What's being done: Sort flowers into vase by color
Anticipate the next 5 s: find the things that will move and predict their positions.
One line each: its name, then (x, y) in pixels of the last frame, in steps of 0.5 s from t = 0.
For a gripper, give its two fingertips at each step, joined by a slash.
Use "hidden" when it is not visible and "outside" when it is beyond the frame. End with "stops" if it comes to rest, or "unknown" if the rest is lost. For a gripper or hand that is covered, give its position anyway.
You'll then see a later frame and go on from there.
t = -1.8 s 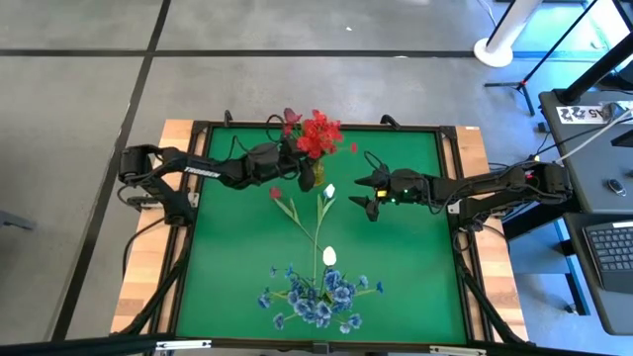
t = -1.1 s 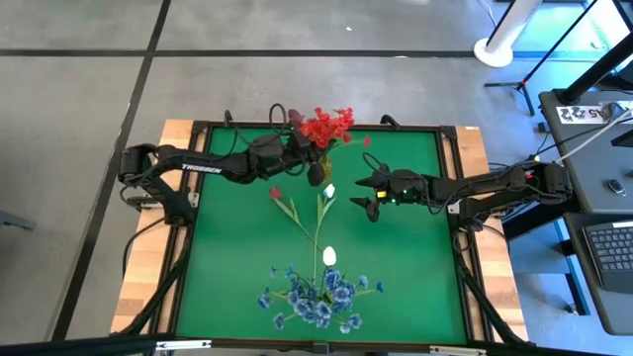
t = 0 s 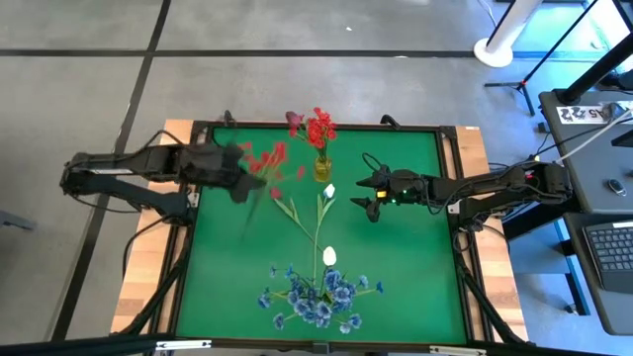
red blossom sprig: (266, 176) (249, 231) (239, 247) stops
white tulip with leaves: (322, 220) (322, 220) (322, 220) (322, 220) (322, 220) (323, 218) (335, 211) (352, 204) (350, 212) (365, 239) (403, 254)
robot's left gripper: (265, 183)/(265, 183) (246, 235)/(246, 235) (232, 246)/(236, 250) (231, 244)/(238, 251) (240, 237)/(246, 245) (247, 226)/(252, 236) (247, 226)/(251, 236) (248, 225)/(253, 235) (264, 228)/(265, 240) stops
robot's right gripper: (351, 199)/(357, 184) (350, 197)/(357, 184) (347, 198)/(356, 189) (326, 215)/(337, 204) (320, 219)/(332, 210) (316, 216)/(327, 209) (328, 210)/(329, 209) (347, 202)/(348, 201) (344, 207)/(345, 207) (353, 235)/(353, 235) (379, 263)/(379, 263)

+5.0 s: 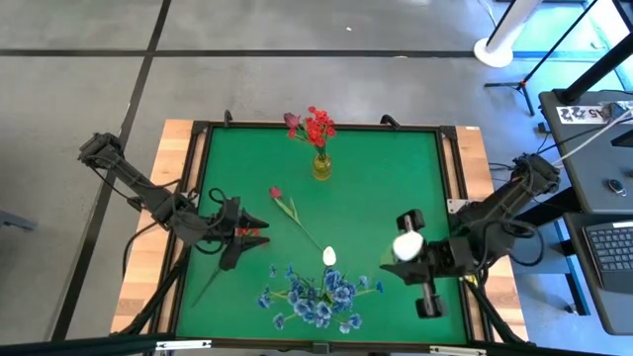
white tulip with leaves: (403, 254) (399, 259) (396, 263) (369, 249) (335, 256) (315, 269) (304, 275) (300, 276) (299, 276) (299, 273) (307, 273)
white tulip: (327, 267) (327, 267) (327, 267) (327, 267) (327, 267) (327, 267) (327, 267) (327, 267) (319, 267) stops
robot's right gripper: (379, 263)/(379, 263) (360, 279)/(360, 279) (372, 271)/(372, 271) (359, 251)/(359, 250) (316, 268)/(316, 268) (302, 277)/(302, 277) (301, 277)/(301, 277) (296, 278)/(296, 278) (295, 278)/(295, 278) (295, 283)/(295, 273) (307, 284)/(305, 266)

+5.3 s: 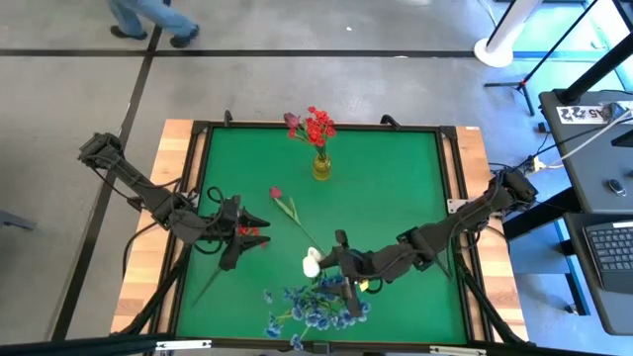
red blossom sprig: (237, 251) (237, 251) (237, 251) (237, 251) (237, 250) (237, 249) (237, 246) (245, 225) (273, 179) (309, 140) (329, 118)
robot's left gripper: (269, 226)/(269, 239) (264, 225)/(264, 238) (242, 230)/(244, 240) (225, 253)/(229, 264) (217, 253)/(223, 262) (218, 257)/(226, 265) (219, 252)/(227, 258) (229, 247)/(229, 248) (261, 186)/(261, 187) (310, 147)/(310, 147) (338, 133)/(338, 133)
robot's right gripper: (312, 289)/(310, 270) (320, 289)/(318, 266) (349, 239)/(353, 216) (360, 214)/(370, 197) (361, 222)/(363, 204) (364, 211)/(364, 196) (367, 211)/(364, 197) (367, 210)/(364, 195) (368, 203)/(364, 187) (362, 200)/(358, 186) (362, 199)/(358, 185)

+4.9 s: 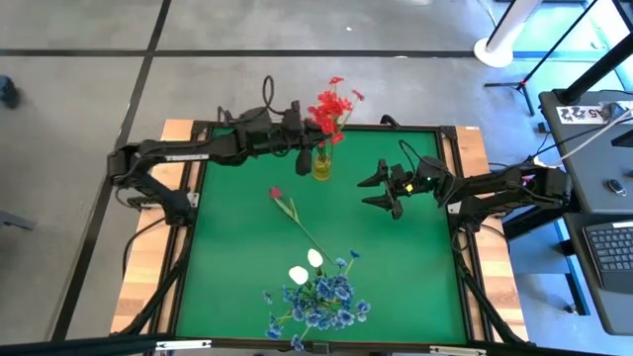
red blossom sprig: (331, 117) (322, 121) (312, 125) (300, 134) (307, 141) (310, 137) (310, 132) (314, 137) (318, 142) (322, 147) (324, 151)
robot's left gripper: (334, 133)/(334, 133) (324, 129)/(324, 130) (315, 136)/(315, 136) (310, 139)/(311, 140) (311, 150)/(312, 150) (313, 143)/(313, 144) (315, 139)/(315, 139) (320, 143)/(320, 143) (320, 149)/(322, 152) (316, 146)/(325, 157) (314, 153)/(323, 167)

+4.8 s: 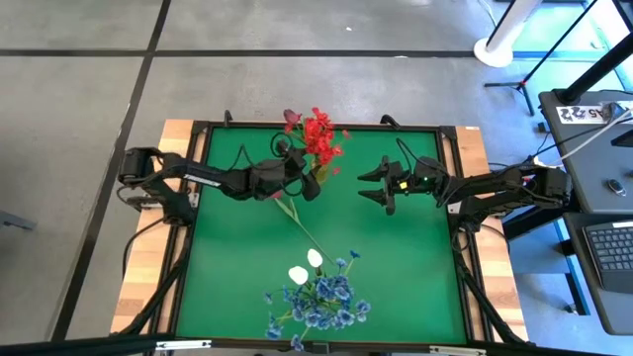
dark red tulip: (297, 220) (297, 220) (297, 220) (297, 220) (297, 220) (297, 220) (297, 220) (291, 212) (283, 185) (271, 152) (269, 133)
robot's left gripper: (315, 149)/(325, 162) (304, 159)/(312, 172) (285, 193)/(293, 206) (269, 215)/(279, 220) (281, 220)/(291, 223) (282, 216)/(292, 216) (282, 204)/(292, 203) (288, 203)/(288, 203) (292, 184)/(292, 184) (269, 143)/(269, 143) (268, 130)/(268, 130)
robot's right gripper: (358, 192)/(358, 179) (358, 192)/(358, 180) (358, 195)/(358, 185) (355, 204)/(356, 193) (355, 212)/(355, 200) (356, 224)/(355, 212) (356, 225)/(355, 213) (356, 224)/(355, 212) (355, 222)/(355, 209) (354, 214)/(356, 200) (355, 214)/(357, 199)

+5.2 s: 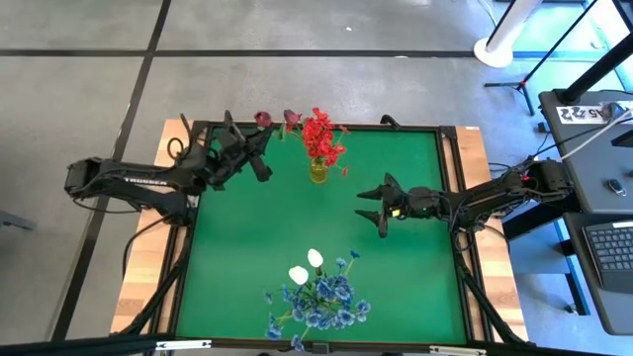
red blossom sprig: (324, 151) (325, 151) (325, 151) (325, 152) (325, 152) (332, 150) (339, 148) stops
dark red tulip: (272, 130) (286, 128) (300, 127) (302, 127) (307, 129) stops
robot's left gripper: (273, 125)/(273, 125) (284, 123)/(284, 123) (298, 121)/(298, 121) (301, 121)/(301, 121) (307, 124)/(307, 124) (302, 121)/(302, 121) (304, 125)/(304, 125) (303, 123)/(303, 123) (302, 120)/(302, 120) (303, 120)/(303, 120) (306, 117)/(306, 117)

